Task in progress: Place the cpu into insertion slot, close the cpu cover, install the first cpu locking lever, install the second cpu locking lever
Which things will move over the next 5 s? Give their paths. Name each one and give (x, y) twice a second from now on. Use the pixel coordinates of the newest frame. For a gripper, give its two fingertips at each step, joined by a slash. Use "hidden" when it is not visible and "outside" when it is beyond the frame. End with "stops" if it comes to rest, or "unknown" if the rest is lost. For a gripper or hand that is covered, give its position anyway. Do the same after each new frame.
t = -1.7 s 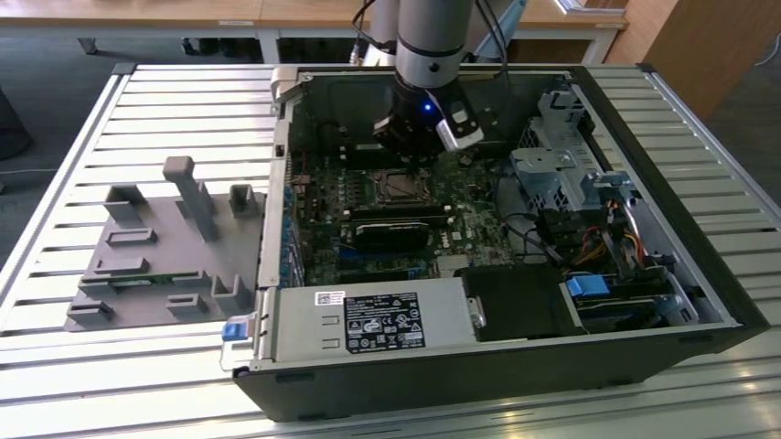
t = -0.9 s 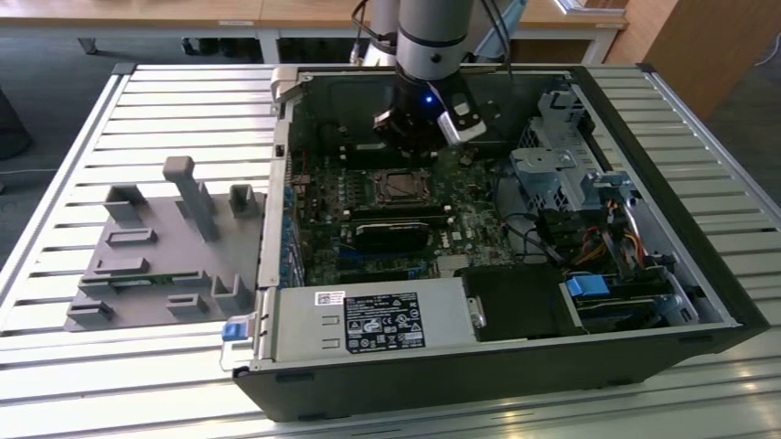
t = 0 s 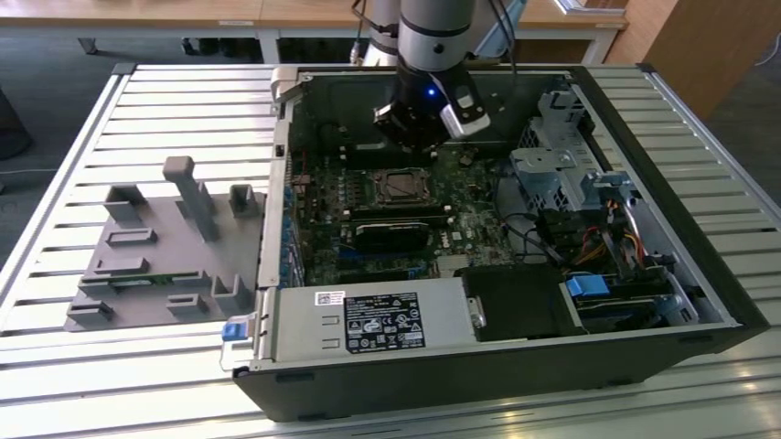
gripper: (419, 180)/(418, 180) (421, 187)/(420, 187) (423, 196)/(422, 196) (422, 198)/(421, 198) (422, 199)/(422, 199) (423, 204)/(423, 204) (424, 207)/(423, 207) (424, 210)/(423, 210) (418, 212)/(418, 212) (409, 215)/(409, 215) (408, 218)/(407, 218)

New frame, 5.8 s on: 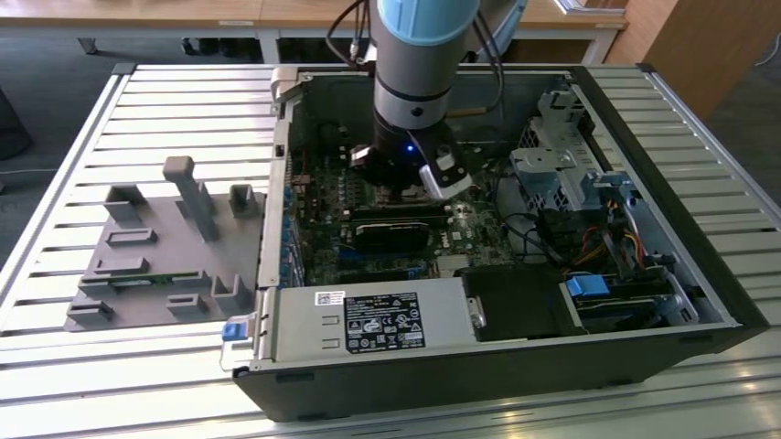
gripper: (403, 219)/(403, 219) (401, 220)/(400, 220) (400, 221)/(400, 221) (400, 221)/(400, 221) (400, 222)/(400, 222) (400, 223)/(400, 223) (399, 225)/(399, 225) (396, 226)/(395, 226) (391, 227)/(391, 227) stops

